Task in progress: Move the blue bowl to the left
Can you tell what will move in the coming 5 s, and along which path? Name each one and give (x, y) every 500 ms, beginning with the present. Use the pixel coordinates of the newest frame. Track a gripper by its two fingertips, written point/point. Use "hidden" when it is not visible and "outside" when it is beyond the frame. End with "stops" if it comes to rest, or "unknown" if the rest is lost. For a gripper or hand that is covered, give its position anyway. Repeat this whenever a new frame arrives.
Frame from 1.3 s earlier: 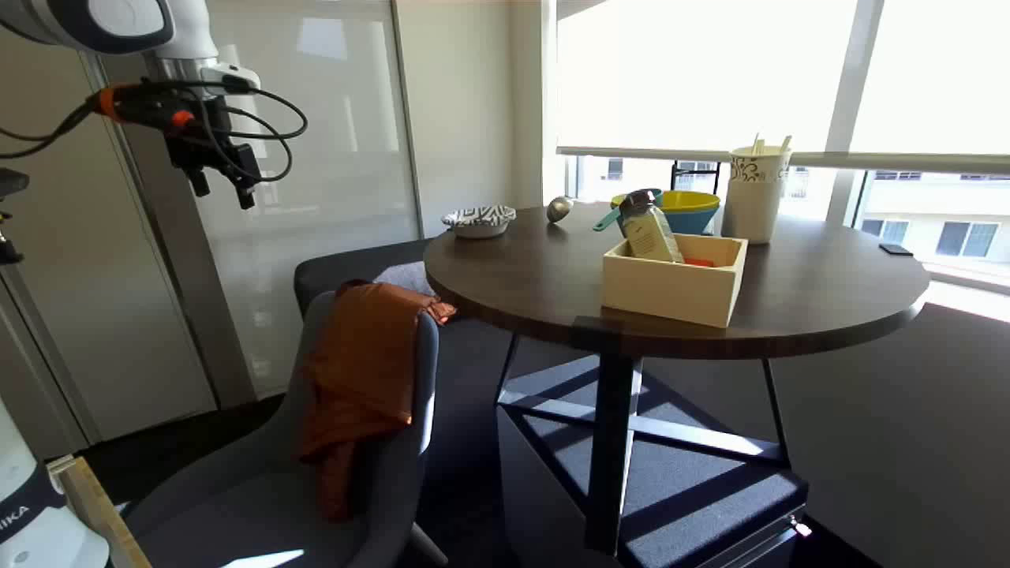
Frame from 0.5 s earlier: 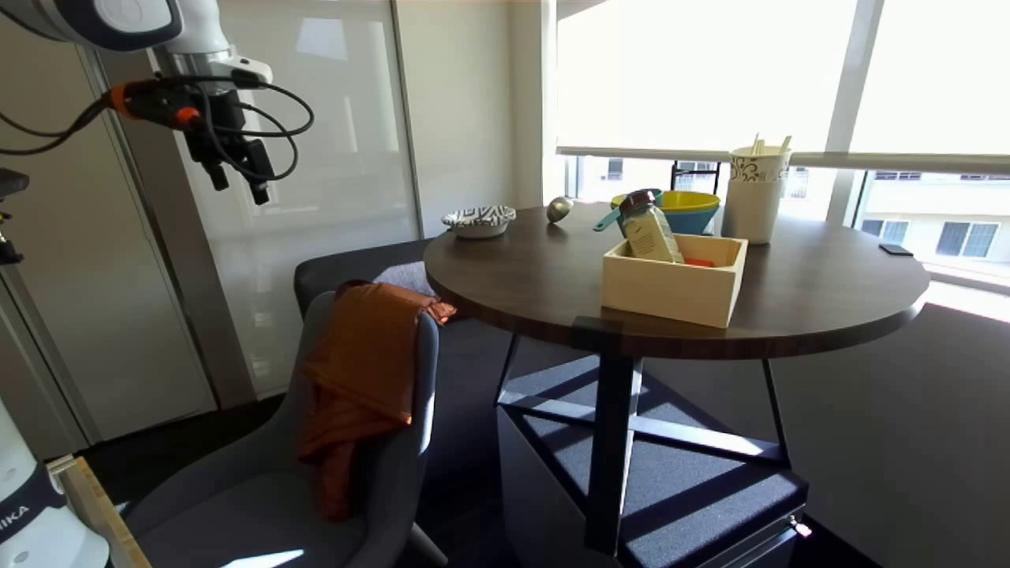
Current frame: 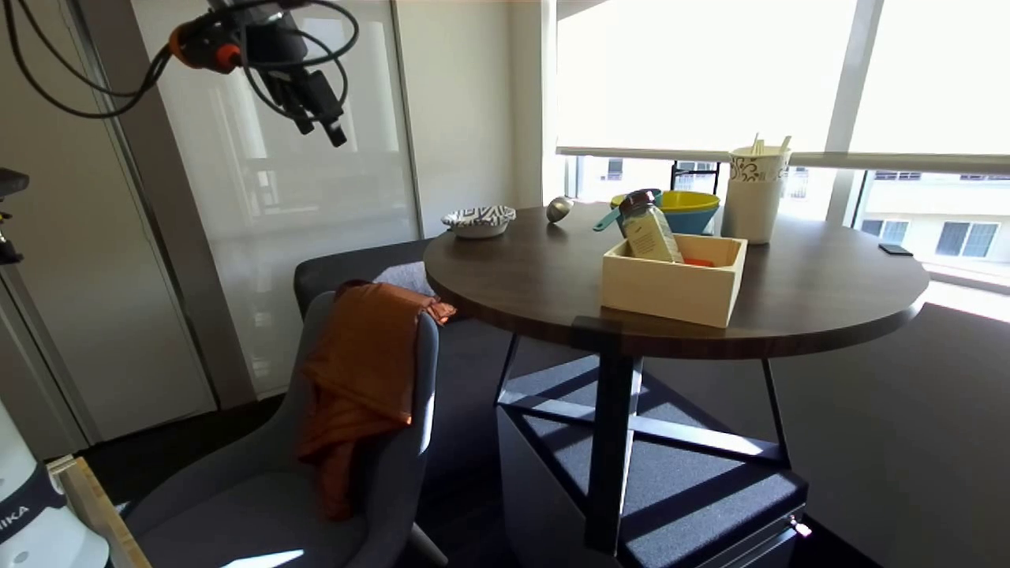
gripper: (339, 143)/(310, 132) (401, 63)/(370, 82) (403, 65)/(373, 83) (417, 61)/(383, 83) (493, 53)/(442, 82) (517, 119)/(468, 140) (523, 118)/(475, 139) (547, 144)/(499, 163) (553, 153)/(504, 169) (589, 158)/(540, 179) (606, 181)/(560, 200)

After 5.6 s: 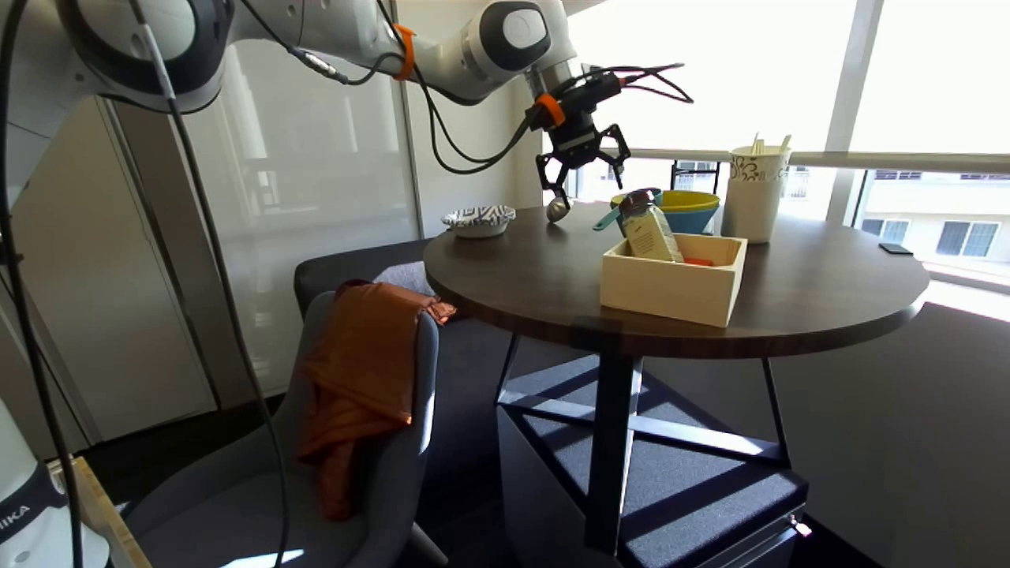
gripper: (618, 188)/(570, 207) (619, 213)/(577, 227) (618, 219)/(600, 225) (615, 218)/(609, 220) (621, 190)/(615, 193) (606, 194)/(600, 197) (553, 181)/(545, 184) (552, 184)/(518, 193) (588, 188)/(539, 203) (607, 195)/(556, 211) (610, 220)/(575, 229)

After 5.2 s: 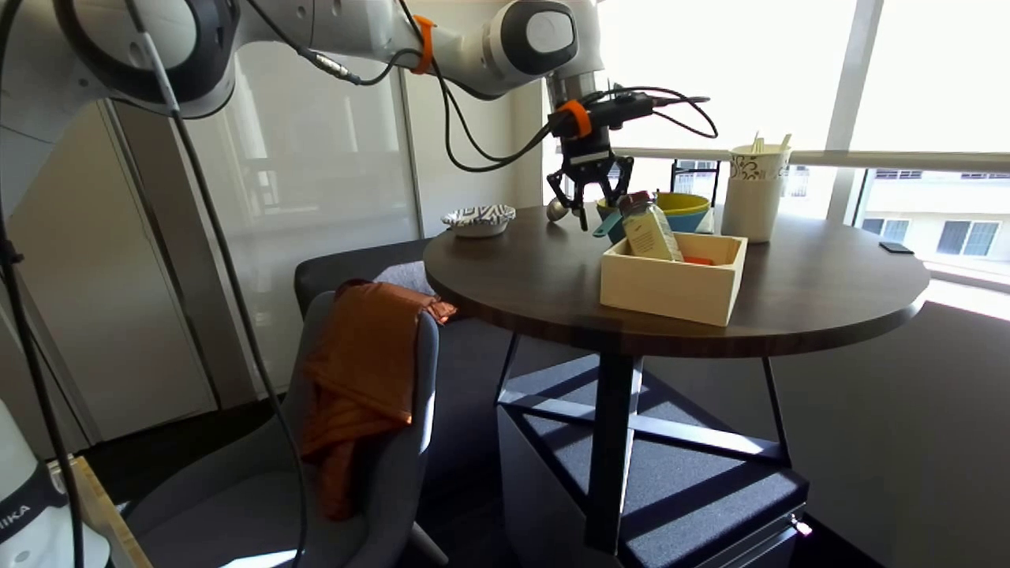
blue bowl: (653, 222) (653, 222) (648, 222) (597, 225) (568, 223) (546, 220) (527, 219) (526, 226) stops
yellow bowl: (653, 213) (653, 213) (648, 214) (598, 216) (570, 214) (548, 211) (528, 209) (527, 215) stops
teal measuring cup: (625, 211) (624, 210) (622, 207) (587, 203) (562, 200) (541, 198) (523, 196) (530, 200) (534, 205) (531, 209) (529, 214)
gripper: (610, 223)/(585, 229) (609, 220)/(602, 222) (606, 220)/(599, 222) (559, 215)/(552, 216) (512, 212)/(505, 212) (491, 209)/(484, 209) (486, 208)/(480, 208) (488, 213)/(480, 213) (505, 238)/(469, 235) (506, 218)/(457, 213) (496, 194)/(449, 189)

